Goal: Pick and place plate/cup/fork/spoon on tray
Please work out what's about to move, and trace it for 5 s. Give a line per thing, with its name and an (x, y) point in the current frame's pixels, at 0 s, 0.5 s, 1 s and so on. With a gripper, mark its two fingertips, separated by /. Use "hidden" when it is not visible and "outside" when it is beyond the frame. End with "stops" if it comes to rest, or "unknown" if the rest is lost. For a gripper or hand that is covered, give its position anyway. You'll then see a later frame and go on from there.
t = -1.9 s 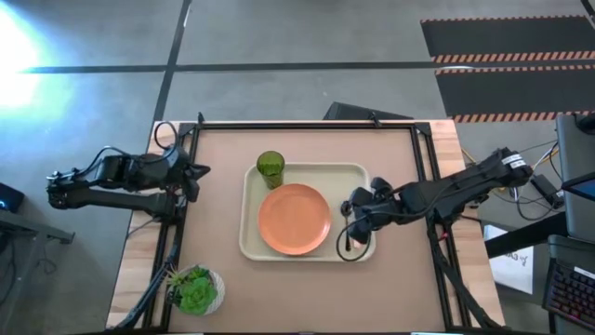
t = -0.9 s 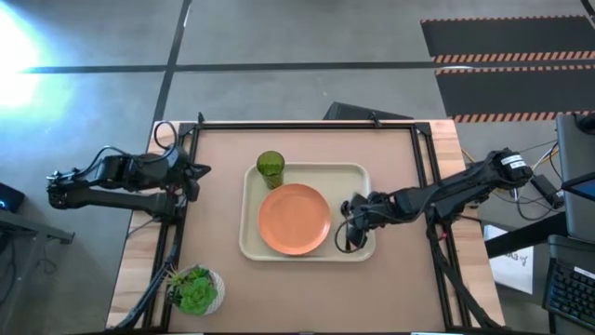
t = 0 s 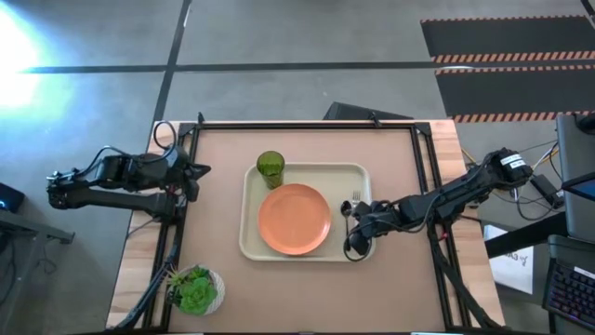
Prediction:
robot's left gripper: (212, 170)/(212, 170) (213, 170)/(213, 170) (213, 170)/(213, 170) (213, 170)/(213, 170) (213, 170)/(213, 170) (214, 171)/(214, 171) (203, 177)/(203, 177) (226, 184)/(226, 184) stops
robot's right gripper: (350, 233)/(350, 233) (351, 233)/(351, 233) (348, 236)/(348, 236) (348, 237)/(348, 237) (331, 232)/(331, 232) (334, 196)/(334, 196) (352, 176)/(352, 176) (356, 168)/(356, 168) (355, 172)/(355, 172) (368, 165)/(368, 165) (368, 174)/(368, 174)

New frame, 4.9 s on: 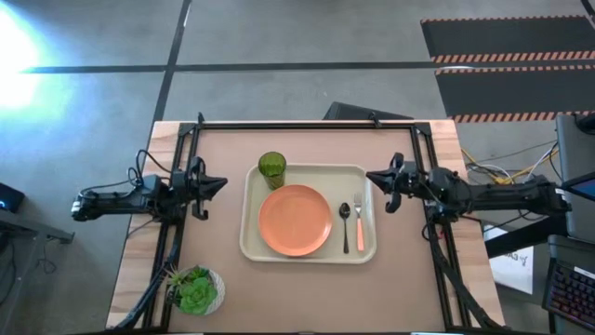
robot's left gripper: (227, 182)/(227, 182) (228, 182)/(228, 182) (227, 181)/(227, 181) (227, 181)/(227, 181) (228, 181)/(228, 181) (228, 181)/(228, 181) (228, 181)/(228, 181) (228, 181)/(228, 181) (228, 182)/(228, 182) (234, 183)/(234, 183) (237, 198)/(237, 198)
robot's right gripper: (367, 173)/(367, 173) (372, 167)/(372, 166) (373, 169)/(373, 169) (371, 175)/(371, 175) (367, 197)/(367, 197) (367, 187)/(367, 187) (371, 189)/(371, 189) (375, 194)/(375, 194) stops

